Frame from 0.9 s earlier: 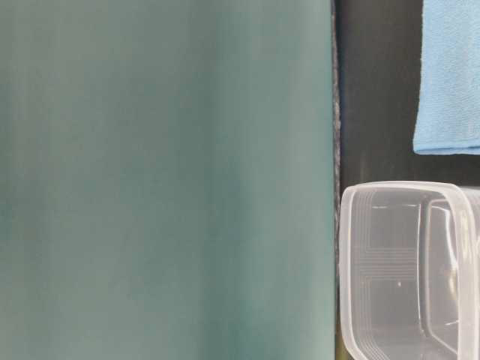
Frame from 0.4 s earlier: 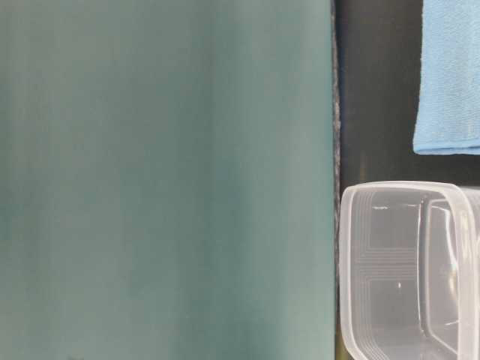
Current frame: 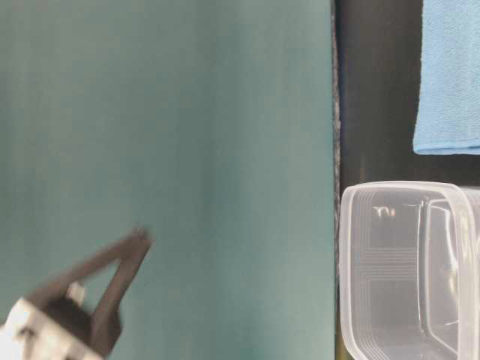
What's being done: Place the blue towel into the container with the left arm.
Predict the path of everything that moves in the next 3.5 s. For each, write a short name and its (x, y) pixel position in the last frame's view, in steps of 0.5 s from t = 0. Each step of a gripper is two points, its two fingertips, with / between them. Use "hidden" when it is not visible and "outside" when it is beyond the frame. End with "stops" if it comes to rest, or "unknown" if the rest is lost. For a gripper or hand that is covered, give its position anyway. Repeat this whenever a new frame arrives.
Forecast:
blue towel: (451, 78) (451, 78) (451, 78) (454, 75) (407, 144) (357, 215) (326, 279) (396, 299)
robot gripper: (149, 237)/(143, 229) (297, 103)/(291, 96) (476, 39)/(476, 33) (478, 48)/(478, 39) (415, 137)/(413, 126) (348, 227)/(345, 216) (289, 302)/(283, 289) (273, 284)/(261, 269)

